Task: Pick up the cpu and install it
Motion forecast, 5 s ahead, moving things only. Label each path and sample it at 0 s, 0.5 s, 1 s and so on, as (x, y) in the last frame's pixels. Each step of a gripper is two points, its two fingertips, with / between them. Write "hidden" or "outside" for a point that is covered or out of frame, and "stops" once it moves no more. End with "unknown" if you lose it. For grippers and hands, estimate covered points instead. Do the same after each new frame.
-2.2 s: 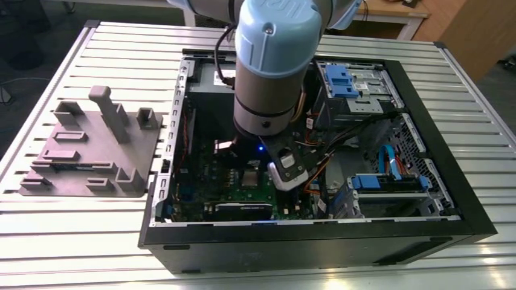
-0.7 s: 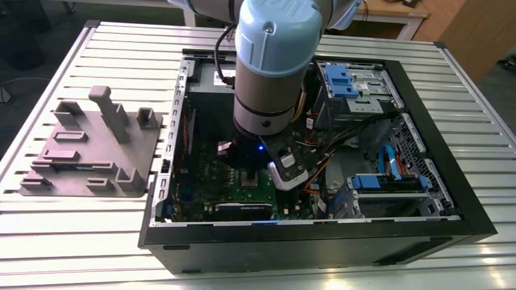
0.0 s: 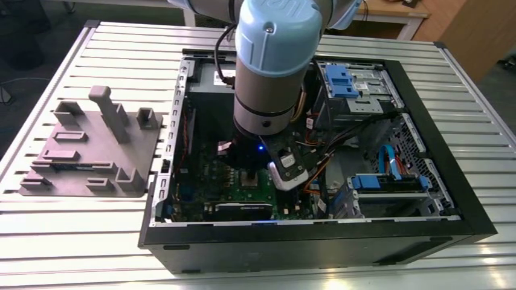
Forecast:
gripper: (254, 176)/(254, 176) (254, 176)/(254, 176) (255, 171)/(254, 171) (255, 164)/(255, 164) (256, 159)/(256, 159) (256, 159)/(256, 159) (256, 159)/(256, 159) (256, 159)/(256, 159) (255, 159)/(255, 159) (257, 159)/(257, 159) (265, 158)/(265, 158)

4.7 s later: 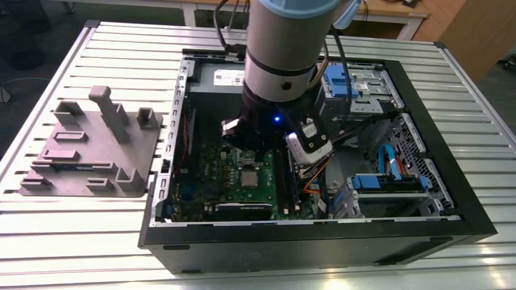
gripper: (261, 159)/(260, 159) (268, 157)/(268, 157) (269, 157)/(269, 157) (269, 158)/(268, 158) (268, 155)/(268, 155) (268, 149)/(268, 149) (267, 150)/(267, 150) (265, 152)/(265, 152) (267, 147)/(267, 147) stops

